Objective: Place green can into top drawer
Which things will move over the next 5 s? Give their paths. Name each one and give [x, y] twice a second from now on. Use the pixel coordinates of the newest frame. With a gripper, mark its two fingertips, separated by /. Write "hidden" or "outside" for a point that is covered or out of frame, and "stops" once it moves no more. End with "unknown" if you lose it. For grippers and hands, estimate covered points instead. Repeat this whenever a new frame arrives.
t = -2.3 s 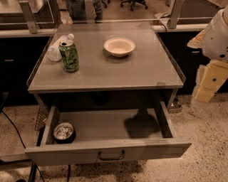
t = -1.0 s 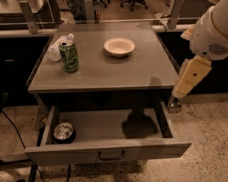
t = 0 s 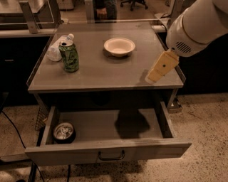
robot gripper with yellow fingers: [149, 81]/[169, 34] [138, 76]/[159, 33] [128, 71]/[150, 32] [118, 68]/[140, 31] [109, 65]/[130, 29] [103, 65]/[124, 30] [101, 68]/[123, 35] [94, 68]/[115, 36] [84, 68]/[104, 36] [74, 68]/[93, 37] [69, 69]/[87, 38]

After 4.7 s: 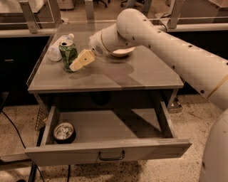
green soda can: [69, 56] [69, 56] [69, 56] [69, 56] [69, 56] [69, 56] [69, 56] [70, 57] [73, 59] [74, 61] [74, 61]
robot gripper with yellow fingers: [72, 68]/[90, 37] [67, 69]/[86, 39] [64, 69]/[83, 39] [60, 69]/[79, 40] [59, 67]/[72, 43] [60, 63]/[68, 48] [61, 62]/[67, 49] [62, 63]/[68, 49] [64, 66]/[70, 51] [63, 68]/[70, 52] [63, 68]/[71, 53]

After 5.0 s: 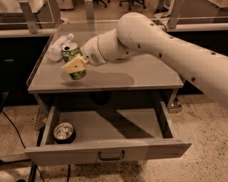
green soda can: [74, 61] [77, 65] [83, 79] [90, 97] [92, 103] [95, 106] [102, 108] [108, 111] [110, 113] [108, 115] [107, 116]
robot gripper with yellow fingers: [63, 68]/[71, 53] [66, 73]/[73, 56] [71, 87]/[78, 69] [77, 106]/[84, 88] [79, 112]/[87, 95] [83, 115]/[90, 98] [91, 118]/[97, 101] [98, 120]/[103, 104] [100, 122]/[105, 106] [100, 124]/[105, 108] [99, 124]/[103, 109]

